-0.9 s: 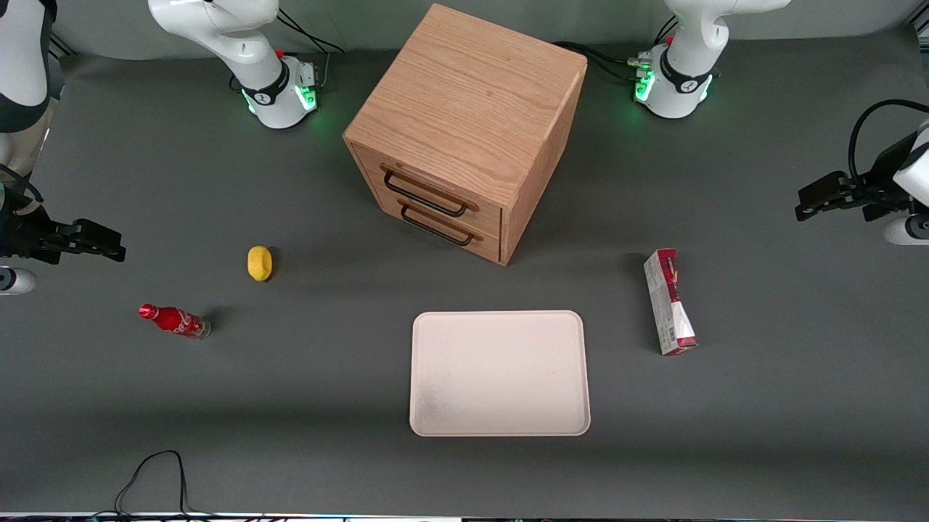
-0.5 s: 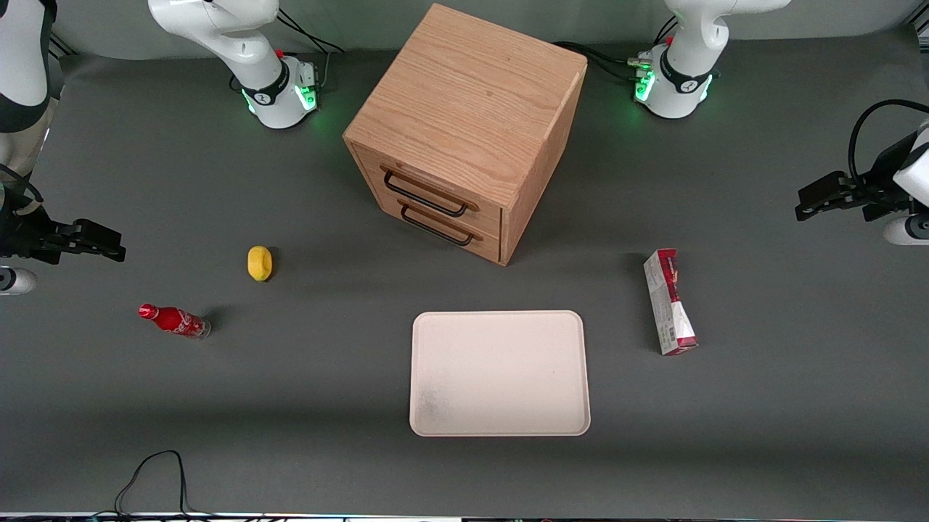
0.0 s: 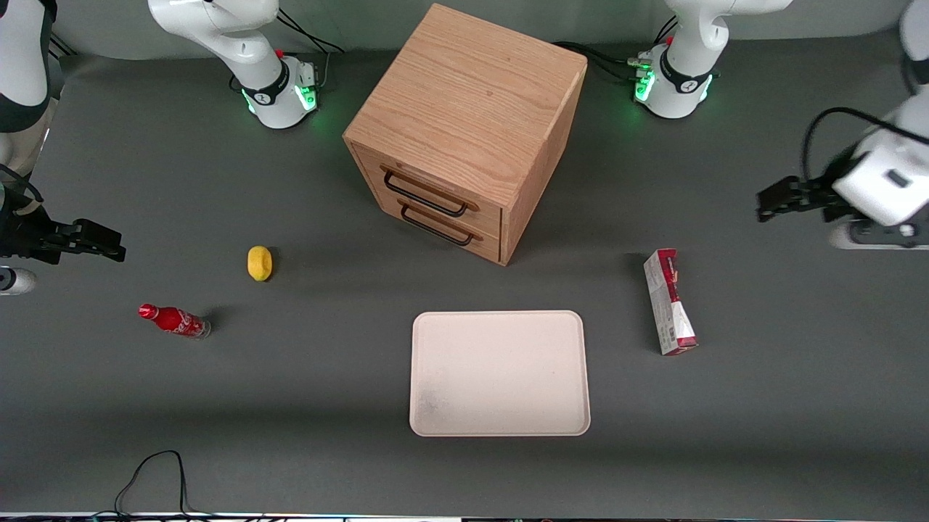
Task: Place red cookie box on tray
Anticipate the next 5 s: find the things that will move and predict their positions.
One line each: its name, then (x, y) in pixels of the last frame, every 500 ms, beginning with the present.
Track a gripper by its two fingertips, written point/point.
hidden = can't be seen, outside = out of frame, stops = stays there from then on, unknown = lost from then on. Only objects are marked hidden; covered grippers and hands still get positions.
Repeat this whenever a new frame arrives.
red cookie box: (671, 302) (671, 302) (671, 302) (671, 302) (671, 302) (677, 297) (686, 291) (694, 285) (685, 287) (674, 290) (662, 292)
gripper: (761, 216)/(822, 216) (714, 203)/(772, 201) (701, 224)/(754, 221) (666, 270)/(710, 267) (651, 293)/(691, 290) (659, 297)/(688, 295) (672, 296)/(673, 296) (690, 283)/(692, 282) (753, 225)/(755, 225) (770, 220)/(772, 220) (675, 278)/(677, 278)

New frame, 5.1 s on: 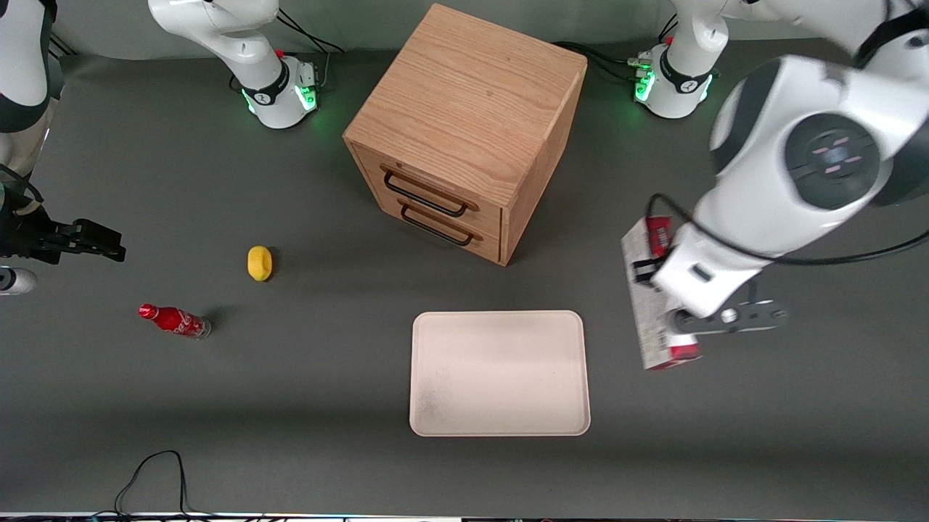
red cookie box: (660, 293) (602, 307) (577, 347) (570, 363) stops
gripper: (656, 287)/(658, 286) (599, 298)/(600, 298) (572, 344)/(574, 344) (565, 362)/(567, 362) (567, 363)/(568, 363) (555, 361)/(585, 361) (571, 318)/(624, 316) (624, 257)/(687, 252) (737, 239)/(799, 235) (781, 231)/(843, 227) (793, 226)/(855, 222)

